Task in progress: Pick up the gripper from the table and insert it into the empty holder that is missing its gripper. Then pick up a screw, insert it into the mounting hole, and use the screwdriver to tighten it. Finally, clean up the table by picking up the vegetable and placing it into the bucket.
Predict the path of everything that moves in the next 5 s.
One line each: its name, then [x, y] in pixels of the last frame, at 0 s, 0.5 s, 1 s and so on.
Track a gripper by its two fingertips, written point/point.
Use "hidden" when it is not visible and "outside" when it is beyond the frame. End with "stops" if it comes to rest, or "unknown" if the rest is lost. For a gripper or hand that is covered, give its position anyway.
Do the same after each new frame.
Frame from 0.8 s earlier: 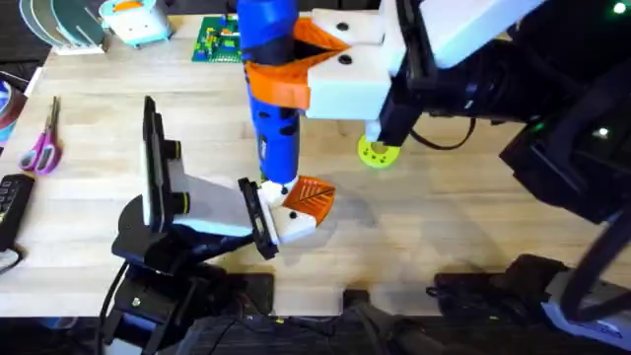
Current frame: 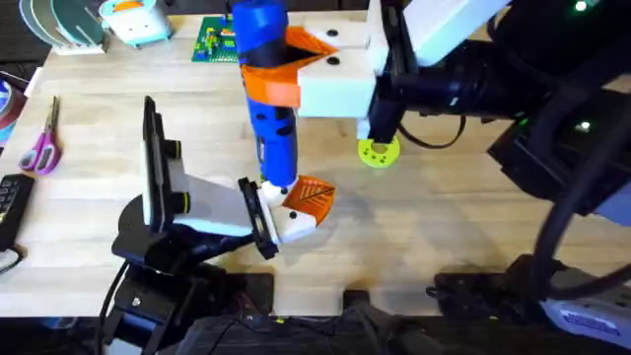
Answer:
blue electric screwdriver: [269, 94] [299, 63] [395, 67] [478, 83] hidden [459, 84] stops
left gripper: [334, 187]/[335, 190] [334, 187]/[335, 190] [334, 187]/[335, 190] [334, 187]/[335, 190] [334, 187]/[335, 190] [331, 182]/[338, 197] [322, 166]/[346, 211] [266, 152]/[311, 181] [253, 156]/[295, 174] [253, 164]/[286, 176] [253, 172]/[277, 177]
right gripper: [242, 68]/[251, 35] [280, 22]/[289, 10] [383, 48]/[389, 35] [466, 92]/[469, 71] [451, 94]/[454, 72] [447, 97]/[451, 66] [430, 94]/[440, 63] [418, 88]/[432, 57] stops

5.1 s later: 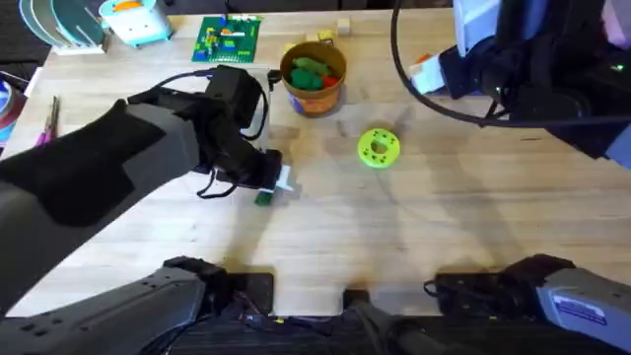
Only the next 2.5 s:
dark green toy vegetable: [265, 180] [272, 162] [290, 76] [307, 43] [315, 61] [317, 65]
left gripper: [253, 174]/[275, 177] [265, 158]/[279, 162] [285, 73]/[296, 76] [301, 38]/[313, 41] [298, 52]/[323, 48] [291, 53]/[329, 43]

